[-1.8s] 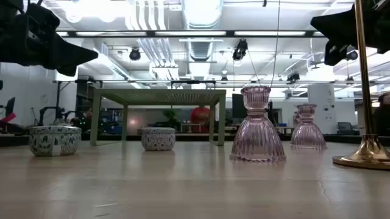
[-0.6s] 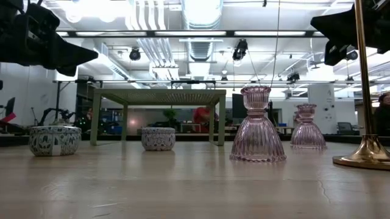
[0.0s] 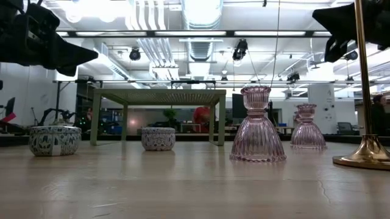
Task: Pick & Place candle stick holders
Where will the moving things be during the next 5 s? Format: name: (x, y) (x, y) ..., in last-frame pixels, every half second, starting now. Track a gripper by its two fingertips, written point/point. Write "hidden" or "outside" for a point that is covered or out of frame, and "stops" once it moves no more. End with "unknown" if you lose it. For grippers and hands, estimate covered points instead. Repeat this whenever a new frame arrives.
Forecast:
tall brass candlestick holder: (366, 84) (366, 84) (366, 84) (366, 84) (366, 84) (366, 84) (366, 84) (374, 82) (363, 64) (293, 30) (229, 29)
robot's right gripper: (313, 14)/(313, 15) (302, 36)/(302, 36) (291, 54)/(291, 54) (297, 49)/(297, 51) (321, 44)/(311, 56) (389, 4)/(360, 31) (377, 10)/(352, 28) outside/(344, 12) outside outside outside

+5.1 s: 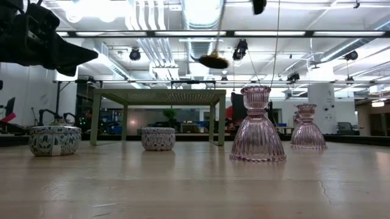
tall brass candlestick holder: (218, 30) (200, 43) (202, 53) (203, 62) stops
robot's right gripper: outside (194, 25)/(194, 26) (198, 49)/(198, 49) (198, 50)/(198, 50) (197, 50)/(200, 52) (199, 62)/(206, 66) (199, 64)/(206, 68) (198, 67)/(202, 69) (206, 62)/(206, 62) (246, 42)/(246, 42) (278, 40)/(278, 40)

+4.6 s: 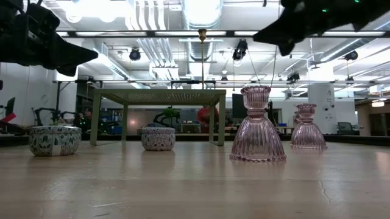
robot's left gripper: (95, 61)/(95, 61) (95, 61)/(95, 61) (95, 61)/(95, 61) (95, 61)/(95, 61) (95, 61)/(95, 61) (96, 58)/(96, 57) (92, 30)/(92, 29) outside outside outside outside
robot's right gripper: (253, 39)/(253, 39) (282, 41)/(282, 41) (288, 55)/(288, 55) (289, 48)/(289, 48) stops

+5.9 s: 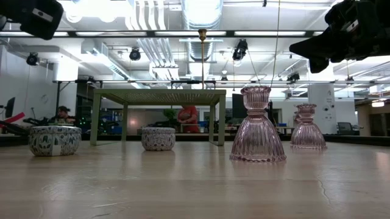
tall brass candlestick holder: hidden hidden hidden hidden hidden (84, 33) (149, 26) (168, 41) (171, 53) (172, 60) (172, 62)
robot's left gripper: outside outside outside outside outside outside outside (175, 10)/(176, 8) (171, 32)/(173, 31) (172, 42)/(174, 41) (172, 44)/(173, 43)

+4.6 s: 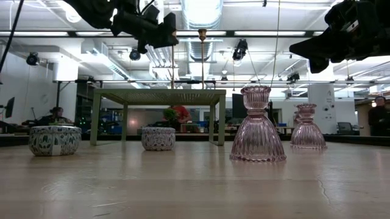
robot's left gripper: (172, 43)/(174, 42) (171, 44)/(173, 43) (172, 45)/(174, 44) (170, 58)/(175, 56) (147, 47)/(150, 42) (86, 18)/(72, 1) (16, 8)/outside outside outside outside outside

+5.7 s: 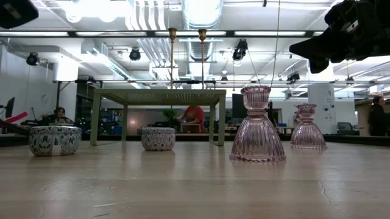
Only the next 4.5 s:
shorter brass candlestick holder: hidden hidden hidden hidden hidden hidden (116, 31) (131, 49) (142, 67) (143, 66)
robot's left gripper: outside outside outside outside outside outside outside (138, 28)/(143, 24) (147, 50)/(152, 47) (143, 46)/(149, 43)

